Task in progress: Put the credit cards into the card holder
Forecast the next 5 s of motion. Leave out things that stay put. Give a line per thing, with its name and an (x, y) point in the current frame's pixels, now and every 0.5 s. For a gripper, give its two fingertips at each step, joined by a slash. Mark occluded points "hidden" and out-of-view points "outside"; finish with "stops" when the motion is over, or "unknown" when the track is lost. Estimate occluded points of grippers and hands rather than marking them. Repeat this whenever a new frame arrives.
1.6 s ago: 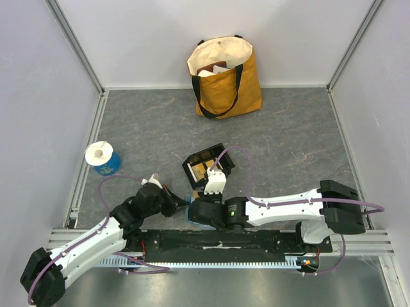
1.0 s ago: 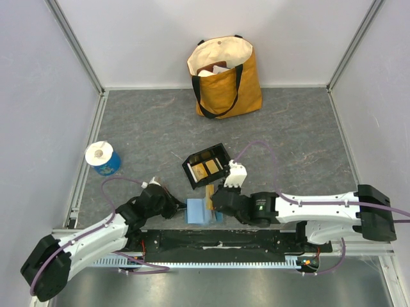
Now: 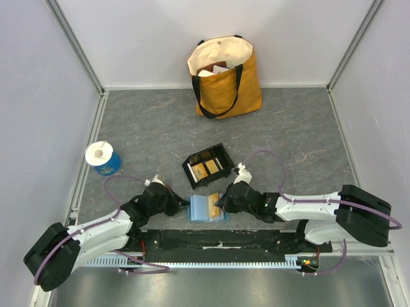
gold credit card: (214, 205) (214, 206) (215, 206) (214, 207) (214, 208) (211, 207) (206, 207) stops
robot's right gripper: (217, 204)/(217, 204) (213, 203)/(213, 203) (217, 205)/(217, 205) (217, 206)/(217, 206) (217, 206)/(217, 206) (213, 206)/(213, 206) (209, 207)/(209, 207) (210, 204)/(216, 206) (207, 204)/(213, 206) stops

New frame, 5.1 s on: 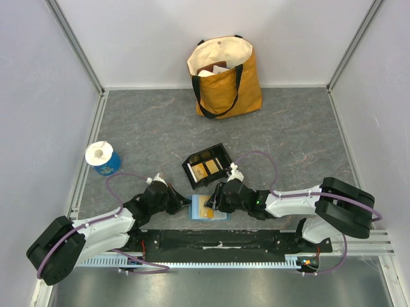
robot's right gripper: (206, 204)/(213, 206) (205, 204)/(212, 205) (205, 205)/(212, 205) (204, 205)/(209, 205) (201, 205)/(208, 204) (193, 172)/(206, 170) (188, 170)/(202, 167) (184, 175)/(195, 173) (186, 174)/(191, 172) (184, 173)/(197, 170) (183, 173)/(190, 172)

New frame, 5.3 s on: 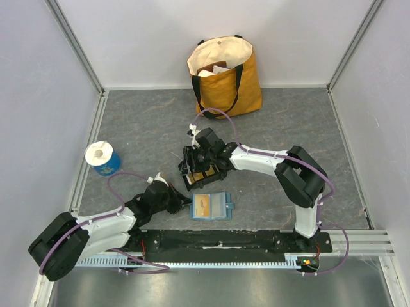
blue card holder: (211, 207) (211, 207) (211, 207) (212, 207) (212, 207) (213, 207) (213, 207) (214, 206) (217, 206) stops
gold credit card: (202, 205) (202, 205) (202, 205) (203, 205) (203, 205) (204, 205) (204, 205) (206, 205) (208, 204) stops
gold credit card: (197, 174) (197, 174) (196, 174) (195, 174) (192, 174) (185, 175) (187, 174) (218, 160) (221, 162) stops
black card tray: (204, 168) (204, 168) (203, 168) (202, 168) (199, 170) (192, 173) (193, 171) (224, 157) stops
robot's left gripper: (193, 202)/(193, 202) (193, 202)/(193, 202) (193, 202)/(193, 202) (193, 202)/(193, 202) (193, 201)/(193, 201) (194, 201)/(194, 201) (194, 201)/(194, 201) (196, 200)/(196, 200) (199, 199)/(199, 199) (202, 199)/(202, 199) (202, 199)/(202, 199)
robot's right gripper: (182, 173)/(191, 171) (181, 174)/(194, 171) (184, 175)/(190, 174) (185, 175)/(189, 173) (185, 174)/(187, 174) (186, 174)/(186, 174) (196, 168)/(196, 168) (231, 152)/(231, 152) (220, 159)/(220, 159) (213, 165)/(215, 164) (207, 168)/(214, 166)

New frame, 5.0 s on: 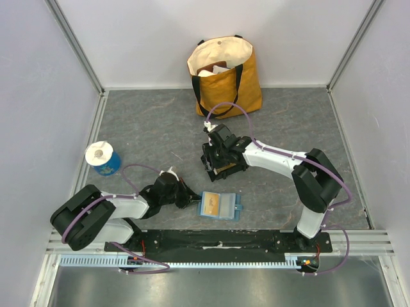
gold credit card: (222, 165) (222, 165) (221, 166) (218, 167) (216, 168) (213, 168) (210, 170) (203, 168) (214, 154) (228, 159) (241, 173)
black card tray: (224, 160) (224, 160) (223, 161) (221, 162) (219, 163) (216, 164) (214, 166) (210, 168) stops
robot's right gripper: (206, 168)/(214, 166) (205, 168)/(216, 165) (203, 170)/(212, 167) (204, 169)/(208, 168) (206, 168)/(206, 168) (204, 170)/(204, 170) (202, 170)/(202, 170) (203, 168)/(203, 168) (215, 150)/(215, 150) (246, 164)/(246, 164) (249, 179)/(249, 179)

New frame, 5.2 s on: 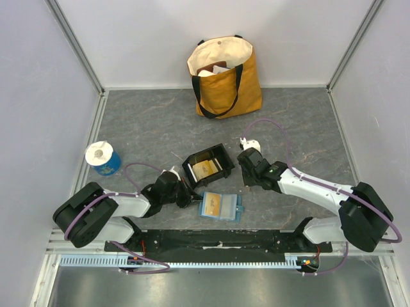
blue card holder: (221, 207) (221, 207) (221, 207) (221, 207) (221, 207) (221, 208) (220, 208) (215, 209) (212, 209) stops
gold credit card: (213, 205) (213, 205) (213, 205) (213, 205) (213, 205) (213, 205) (212, 206) (207, 207) (204, 208) stops
gold credit card: (246, 178) (245, 177) (248, 177) (249, 177) (249, 178) (246, 176) (244, 173) (232, 191) (223, 201) (226, 197) (229, 198)
robot's left gripper: (204, 199)/(204, 199) (204, 199)/(204, 199) (204, 199)/(204, 199) (204, 199)/(204, 199) (204, 199)/(204, 199) (204, 199)/(204, 199) (204, 200)/(204, 200) (199, 202)/(199, 202) (192, 202)/(192, 202) stops
robot's right gripper: (248, 178)/(248, 178) (245, 176)/(245, 176) (249, 175)/(249, 175) (250, 176)/(250, 176) (249, 178)/(249, 178) (246, 173)/(246, 173) (246, 172)/(246, 172) (229, 195)/(229, 195) (226, 198)/(226, 198) (229, 192)/(229, 192) (232, 196)/(232, 196)

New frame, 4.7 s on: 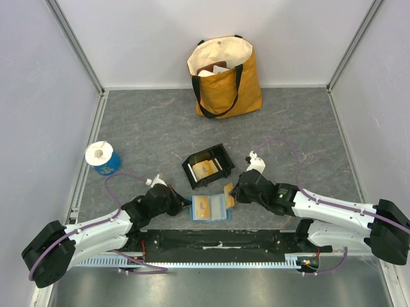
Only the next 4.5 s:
gold credit card: (229, 196) (229, 200) (216, 199) (212, 201) (215, 202) (215, 200) (215, 202) (214, 204) (212, 204) (210, 205)
robot's right gripper: (231, 193)/(231, 193) (231, 197)/(231, 197) (215, 192)/(215, 192) (212, 198)/(212, 198) (218, 198)/(218, 198) (217, 198)/(217, 198) (217, 200)/(217, 200) (217, 203)/(217, 203) (211, 203)/(211, 203) (211, 200)/(219, 201)

